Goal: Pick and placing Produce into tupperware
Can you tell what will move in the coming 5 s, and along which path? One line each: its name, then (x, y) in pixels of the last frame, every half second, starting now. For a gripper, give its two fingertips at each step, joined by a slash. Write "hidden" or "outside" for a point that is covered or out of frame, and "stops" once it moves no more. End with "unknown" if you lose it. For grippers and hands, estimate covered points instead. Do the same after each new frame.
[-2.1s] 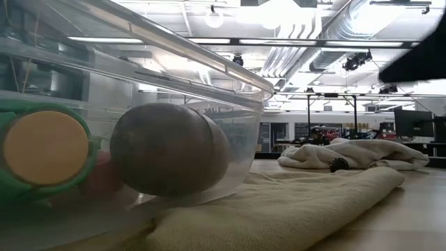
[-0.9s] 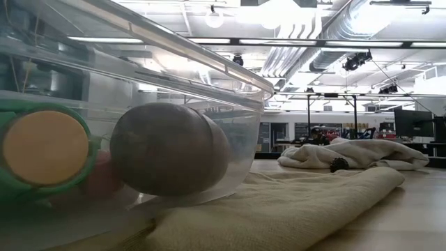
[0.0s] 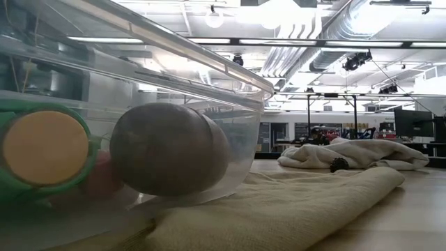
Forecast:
robot's right gripper: outside outside outside (225, 48)/(228, 55) (226, 56)/(228, 63) (219, 45)/(225, 68) (239, 70)/(247, 77) (324, 71)/(333, 71) (335, 78)/(346, 77) (321, 89)/(330, 88) (348, 100)/(358, 102)

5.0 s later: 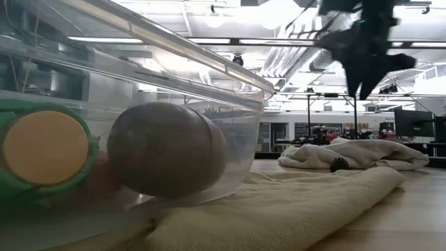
robot's right gripper: (350, 99)/(359, 101) (338, 49)/(340, 62) (378, 94)/(375, 103) (378, 114)/(369, 118) (368, 134)/(357, 134) (358, 152)/(342, 149) (353, 143)/(336, 143) (346, 148)/(330, 145) (361, 167)/(339, 162) (351, 173)/(330, 167) (350, 175)/(332, 170)

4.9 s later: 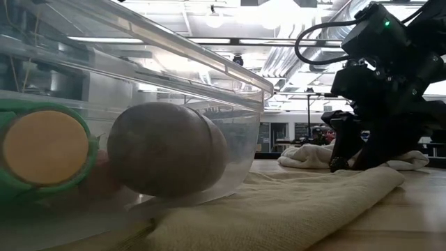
blackberry: (339, 165) (339, 165) (326, 153) (308, 113) (289, 57) (280, 23) hidden hidden hidden (178, 30) (179, 55)
robot's right gripper: (351, 175)/(331, 170) (344, 171)/(332, 168) (340, 166)/(332, 165) (293, 118)/(290, 122) (285, 59)/(280, 69) outside outside outside outside (159, 10)/(170, 29) (178, 51)/(190, 66)

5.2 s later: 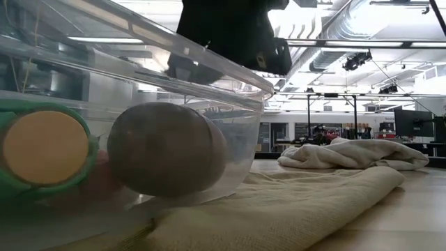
blackberry: (180, 72) (167, 96) hidden hidden hidden hidden hidden hidden hidden hidden hidden
robot's right gripper: (178, 70)/(191, 84) (168, 81)/(182, 96) (151, 65)/(174, 88) (229, 11)/(243, 26) outside (399, 4)/(392, 39) outside outside outside outside outside

